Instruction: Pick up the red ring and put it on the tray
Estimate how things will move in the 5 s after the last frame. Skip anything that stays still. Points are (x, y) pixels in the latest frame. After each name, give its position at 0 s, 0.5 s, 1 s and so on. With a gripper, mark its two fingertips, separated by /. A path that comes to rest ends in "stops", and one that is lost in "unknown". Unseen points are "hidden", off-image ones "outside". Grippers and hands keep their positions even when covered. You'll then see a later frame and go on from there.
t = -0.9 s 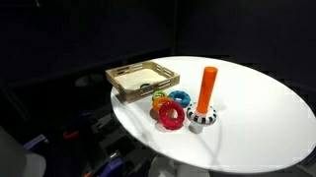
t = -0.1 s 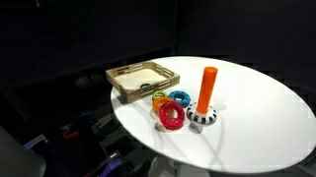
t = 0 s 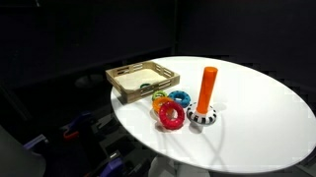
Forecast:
red ring: (171, 116) (171, 116) (171, 116) (171, 116) (171, 116) (171, 116) (171, 116) (172, 115) (173, 111) (173, 97) (168, 78)
gripper: outside (161, 17)/(144, 16) (169, 47)/(154, 41) (169, 47)/(154, 41) (170, 67)/(157, 58) (175, 93)/(163, 80) (178, 106)/(167, 93) (178, 109)/(171, 99) (177, 106)/(174, 102) (177, 93)/(174, 89) (172, 73)/(169, 70)

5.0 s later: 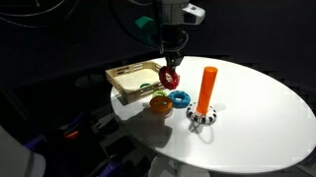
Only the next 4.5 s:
red ring: (168, 78) (166, 75) (164, 75) (163, 71) (158, 64) (151, 62) (148, 70) (146, 79) stops
gripper: (172, 73)/(169, 70) (168, 69)/(165, 66) (168, 70)/(165, 66) (166, 68)/(163, 64) (161, 58)/(158, 55) (151, 57)/(148, 55) (148, 66)/(145, 65) (149, 70)/(142, 68) (154, 67)/(141, 63) (157, 61)/(143, 56)

